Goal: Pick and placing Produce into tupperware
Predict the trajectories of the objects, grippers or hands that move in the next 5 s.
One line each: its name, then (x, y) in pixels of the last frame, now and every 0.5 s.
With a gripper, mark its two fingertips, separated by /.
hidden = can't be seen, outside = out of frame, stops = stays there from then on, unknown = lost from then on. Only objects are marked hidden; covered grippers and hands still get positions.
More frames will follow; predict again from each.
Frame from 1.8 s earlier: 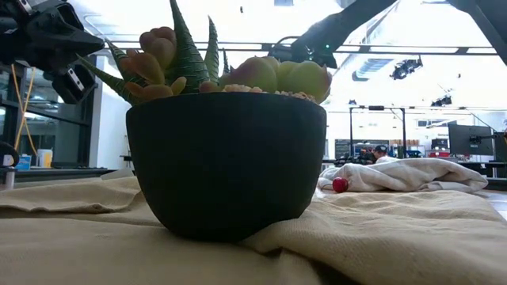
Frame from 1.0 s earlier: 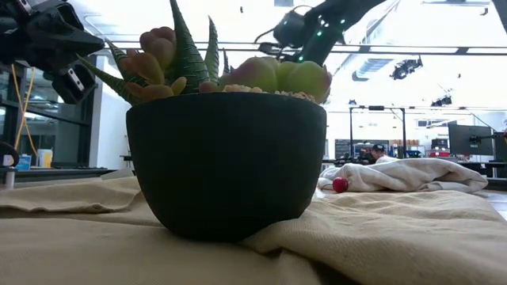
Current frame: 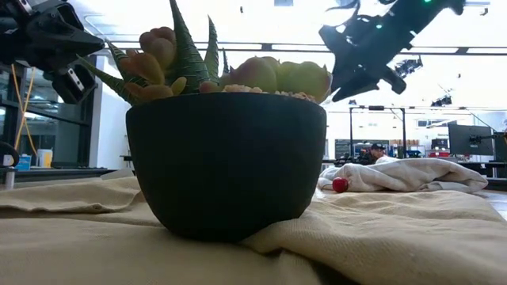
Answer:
robot's right gripper: (324, 96)/(332, 100) (345, 91)/(352, 97) (346, 122)/(355, 128) (346, 150)/(353, 153) (345, 158)/(351, 158) (345, 163)/(352, 163) (344, 167)/(351, 166) (340, 174)/(351, 173) (336, 172)/(350, 172) (335, 185)/(350, 184) (334, 186)/(348, 185)

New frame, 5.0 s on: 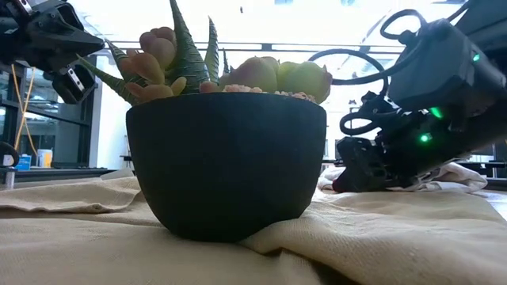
robot's right gripper: (334, 186)/(348, 185) (334, 188)/(347, 186) (331, 189)/(344, 187) (328, 190)/(340, 188) (326, 189)/(339, 187) (327, 189)/(337, 188) (329, 189)/(336, 188) (326, 174)/(333, 173) (324, 125)/(330, 126) (319, 94)/(324, 97) (297, 67)/(301, 71)

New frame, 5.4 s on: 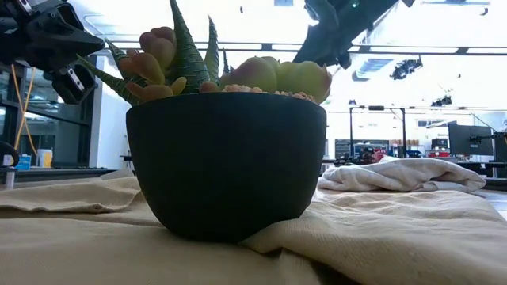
robot's right gripper: (293, 70)/(296, 73) (292, 79)/(295, 84) (273, 100)/(276, 105) (277, 131)/(280, 134) (279, 147)/(283, 150) (276, 146)/(283, 150) (262, 121)/(270, 127) (262, 80)/(269, 89) (278, 57)/(284, 66) (319, 28)/(327, 39) (406, 8)/(418, 22)

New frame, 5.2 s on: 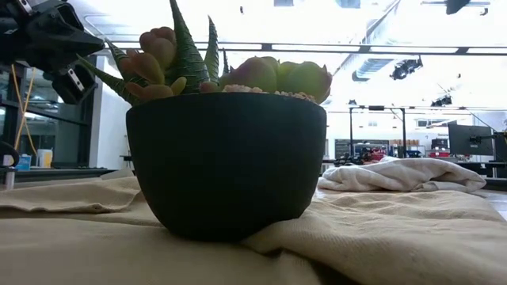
robot's right gripper: (432, 0)/(445, 16) (487, 26)/outside outside outside outside outside outside outside outside outside outside

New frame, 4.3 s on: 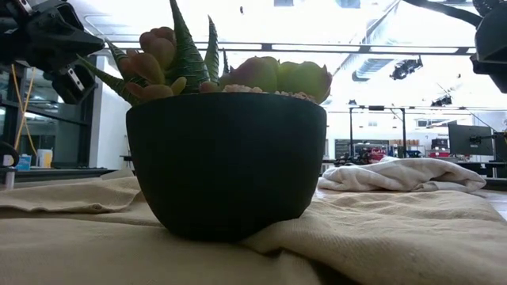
green toy produce: hidden hidden hidden (348, 60) (315, 68) hidden hidden hidden hidden hidden hidden
robot's right gripper: outside outside (468, 107)/outside (359, 72)/(382, 85) (294, 64)/(308, 77) (278, 93)/(289, 102) (265, 121)/(276, 130) (266, 138)/(278, 146) (267, 141)/(278, 148) (268, 141)/(281, 149) (253, 115)/(266, 126)

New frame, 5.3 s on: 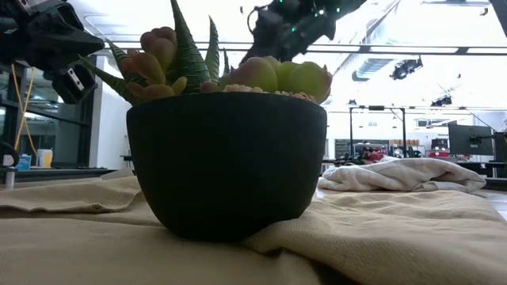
robot's right gripper: (242, 70)/(248, 88) (253, 45)/(253, 63) outside/(259, 20) (297, 26)/(293, 33) (290, 67)/(286, 72) (262, 100)/(259, 105) (247, 144)/(244, 148) (242, 169)/(239, 171) (240, 181)/(238, 182) (242, 184)/(240, 185) (243, 189)/(241, 189)

